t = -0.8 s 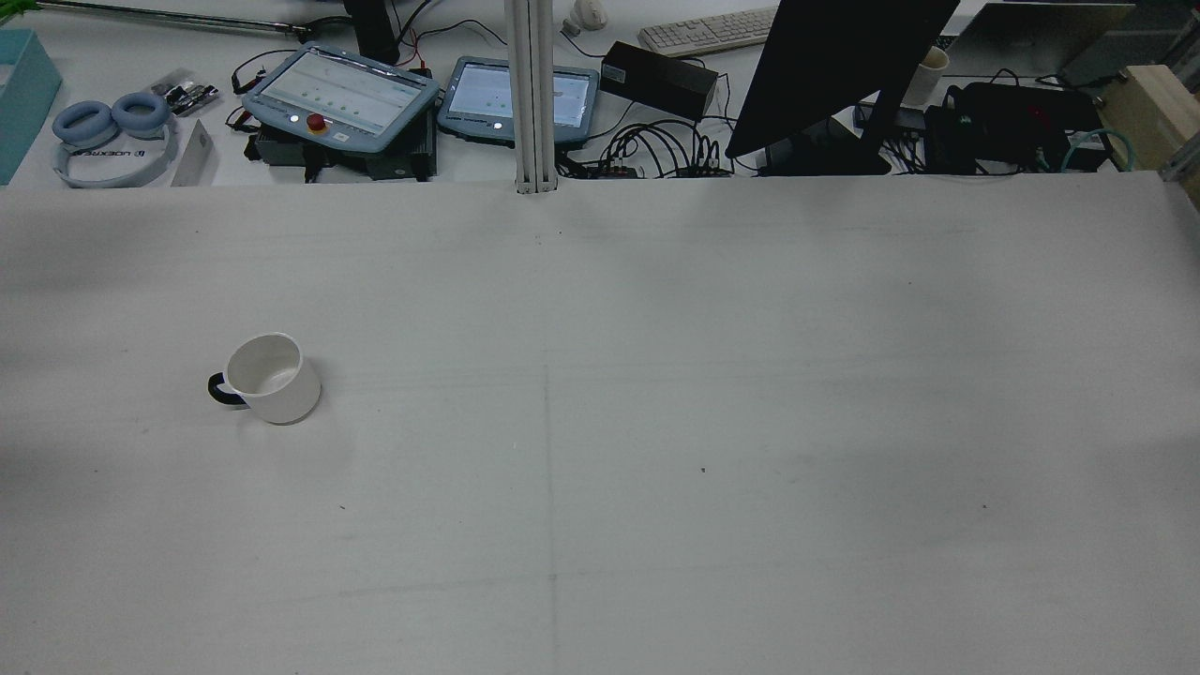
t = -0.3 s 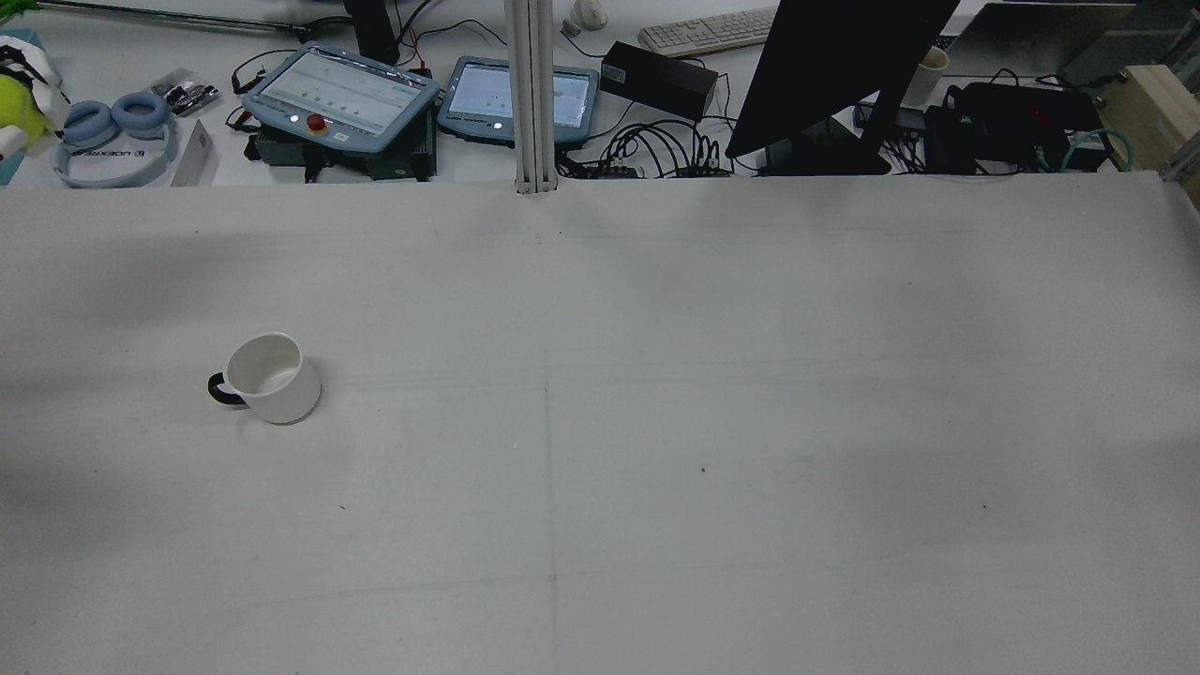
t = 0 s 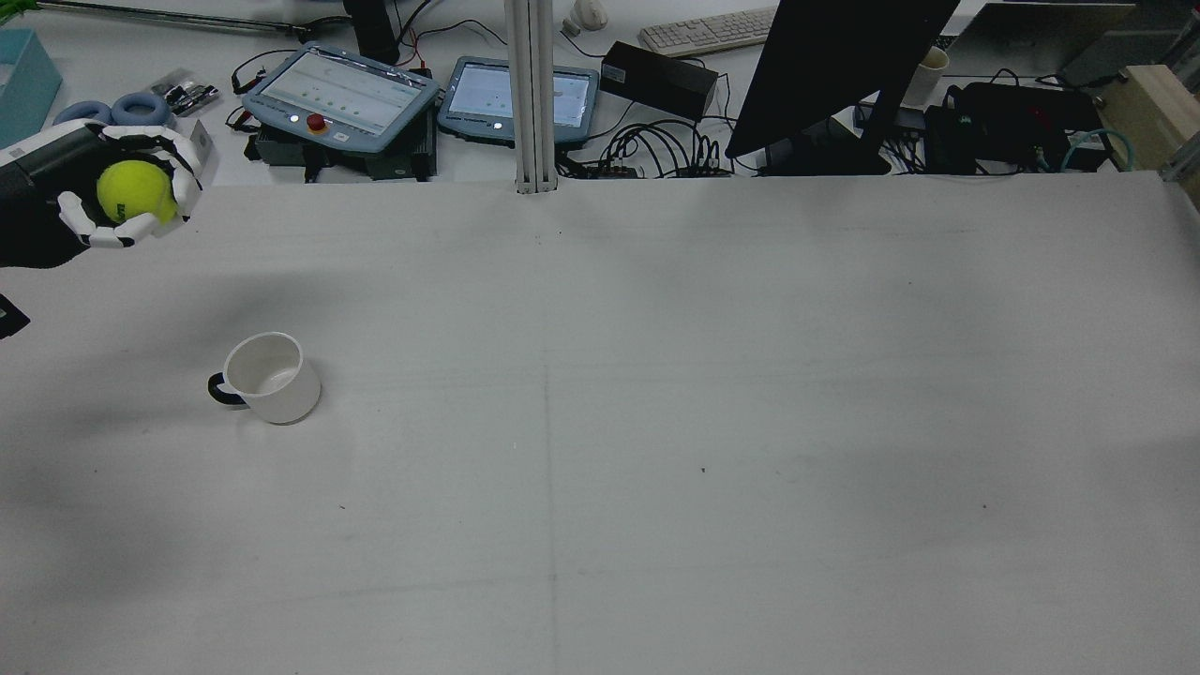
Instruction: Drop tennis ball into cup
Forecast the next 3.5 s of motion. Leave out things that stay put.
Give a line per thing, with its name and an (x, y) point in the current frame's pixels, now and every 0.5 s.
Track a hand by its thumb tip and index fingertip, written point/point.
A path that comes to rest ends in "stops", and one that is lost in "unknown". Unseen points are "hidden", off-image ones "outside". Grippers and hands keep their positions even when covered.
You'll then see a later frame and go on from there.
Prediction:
yellow tennis ball: (137, 195) (210, 271) (242, 309) (249, 323) (249, 326) (269, 375) stops
black and white robot hand: (156, 219)/(189, 206) (227, 296)/(251, 284) (257, 335)/(283, 324) (263, 343)/(302, 334) (259, 342)/(302, 334) (269, 369)/(297, 339) outside outside

